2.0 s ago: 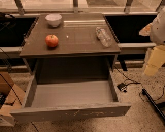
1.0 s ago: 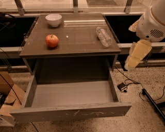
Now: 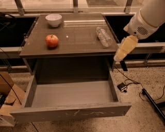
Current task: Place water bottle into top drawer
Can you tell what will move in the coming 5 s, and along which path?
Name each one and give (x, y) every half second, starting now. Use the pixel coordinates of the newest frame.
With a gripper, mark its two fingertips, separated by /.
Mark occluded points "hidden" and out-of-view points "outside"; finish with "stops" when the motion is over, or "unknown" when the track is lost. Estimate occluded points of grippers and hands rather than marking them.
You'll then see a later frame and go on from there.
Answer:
clear plastic water bottle: (104, 37) (104, 37) (104, 37) (104, 37) (102, 36) (96, 35) (86, 34) (63, 35) (58, 36) stops
robot gripper: (117, 60)/(124, 29) (108, 53)/(117, 30) (100, 46)/(109, 30) (96, 46)/(105, 31) (95, 46)/(103, 33) (97, 45)/(102, 36) (98, 44)/(99, 40) (97, 44)/(98, 40) (96, 43)/(97, 39) (88, 44)/(93, 30) (84, 45)/(90, 28)

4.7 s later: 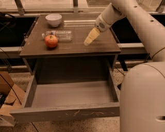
clear plastic water bottle: (58, 36) (58, 36) (58, 36) (58, 36) (58, 36) (57, 36) (56, 36) (56, 35) (62, 31) (71, 28) (81, 31)
robot gripper: (86, 44)/(92, 27) (83, 45)/(89, 28) (80, 45)/(87, 29) (72, 43)/(79, 27) (65, 44)/(71, 27) (60, 45)/(65, 28) (58, 44)/(61, 31) (59, 41)/(61, 32) (66, 37)/(68, 28) (76, 35)/(78, 25) (88, 39)/(90, 27)

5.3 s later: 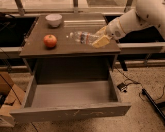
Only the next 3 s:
clear plastic water bottle: (88, 39) (86, 42) (85, 56) (85, 72) (86, 85) (85, 86) (85, 86)
robot gripper: (93, 46)/(95, 35) (92, 49)/(93, 37) (92, 63)/(90, 51) (92, 78)/(90, 67) (91, 91)/(91, 80) (88, 92)/(90, 82) (88, 92)/(89, 83)

